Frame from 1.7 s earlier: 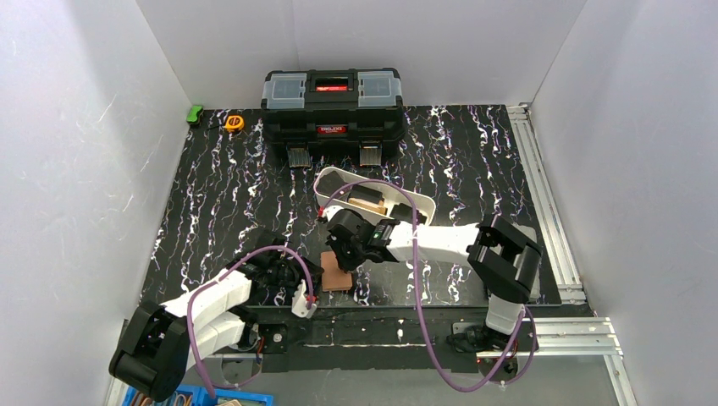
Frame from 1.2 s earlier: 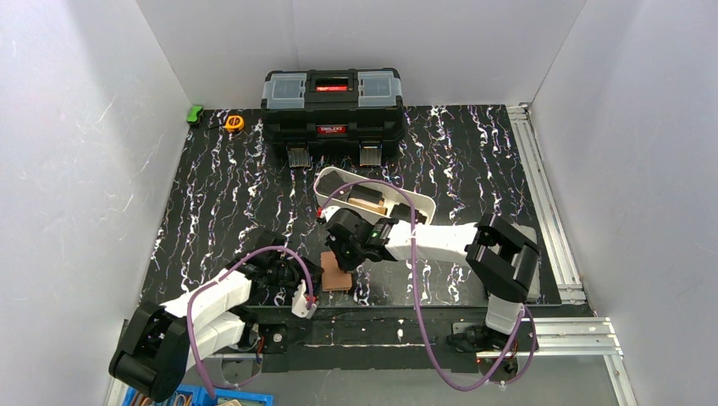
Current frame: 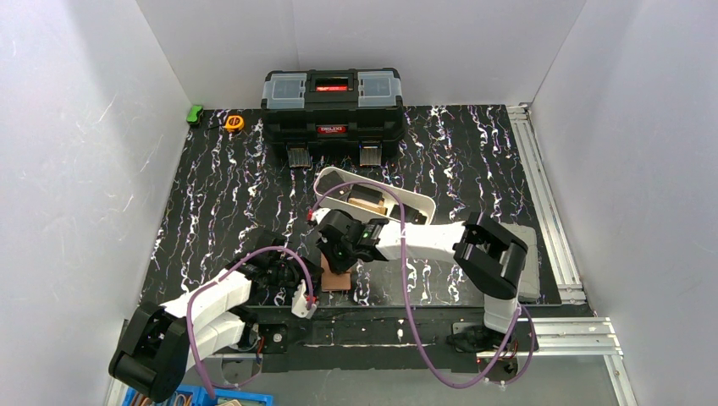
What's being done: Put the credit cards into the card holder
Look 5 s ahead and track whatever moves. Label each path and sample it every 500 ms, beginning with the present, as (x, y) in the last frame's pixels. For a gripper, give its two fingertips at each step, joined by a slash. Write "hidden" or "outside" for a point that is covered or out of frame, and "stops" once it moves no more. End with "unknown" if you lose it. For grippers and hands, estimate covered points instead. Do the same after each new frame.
brown leather card holder: (337, 270) (337, 270) (337, 270) (336, 269) (330, 266) (336, 263) (349, 262) stops
left gripper: (320, 280)/(323, 269) (320, 280)/(323, 269) (320, 281)/(324, 269) (318, 280)/(323, 267) (313, 273)/(320, 259) (295, 262)/(310, 253) (278, 254)/(302, 247) (272, 249)/(294, 238) (272, 264)/(293, 253) (292, 269)/(309, 257) (307, 268)/(319, 253)
right gripper: (333, 269)/(342, 274) (332, 269)/(344, 277) (332, 271)/(348, 282) (331, 270)/(350, 283) (336, 261)/(346, 280) (334, 261)/(347, 273) (329, 252)/(349, 259) (343, 246)/(359, 255) (351, 253)/(361, 263) stops

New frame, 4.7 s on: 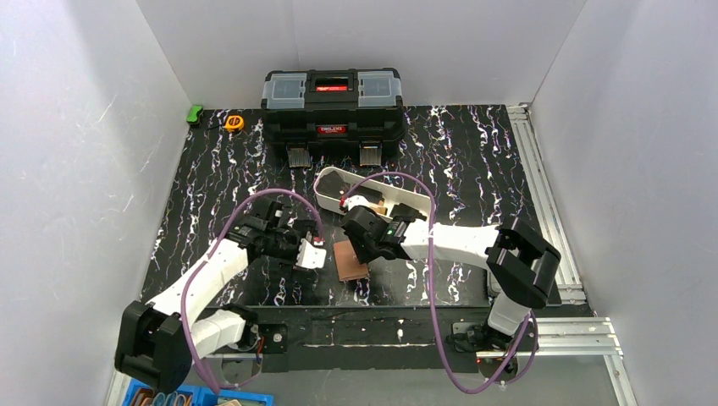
left gripper: (303, 268)/(316, 255) (309, 268)/(320, 253) (315, 267)/(324, 251) (319, 267)/(327, 251) (320, 268)/(328, 253) (321, 268)/(328, 253) (323, 268)/(329, 254) (327, 269)/(331, 254) stops

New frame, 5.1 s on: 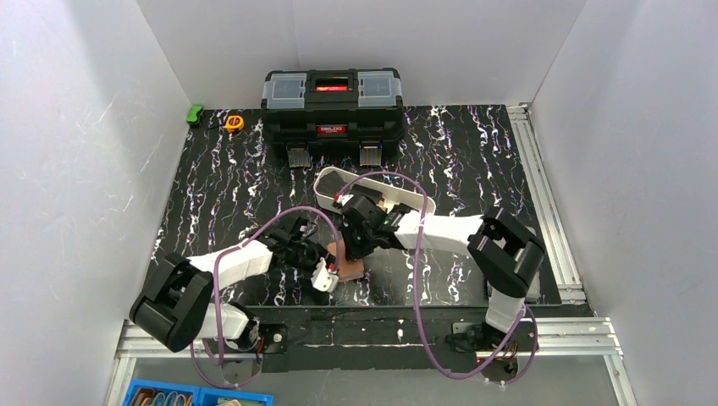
right gripper: (346, 257)/(355, 260) (346, 257)/(355, 257) (346, 258)/(355, 254) (345, 258)/(355, 253) (344, 258)/(355, 253) (343, 260)/(354, 255) (341, 261)/(354, 257) (347, 257)/(359, 255) (356, 251)/(366, 251) stops

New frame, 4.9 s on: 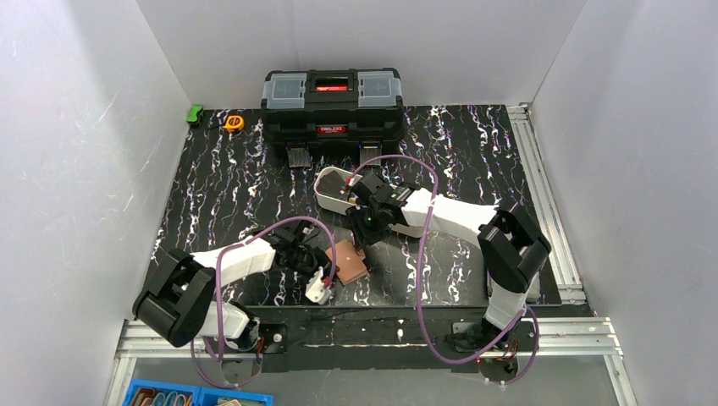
right gripper: (356, 247)/(367, 246) (353, 250)/(364, 248) (354, 251)/(364, 248) (353, 254)/(362, 249) (349, 260)/(357, 255) (348, 260)/(356, 255) (348, 259)/(356, 254) (347, 259)/(355, 254) (347, 259)/(354, 255) (346, 260)/(352, 256) (341, 265)/(350, 258)

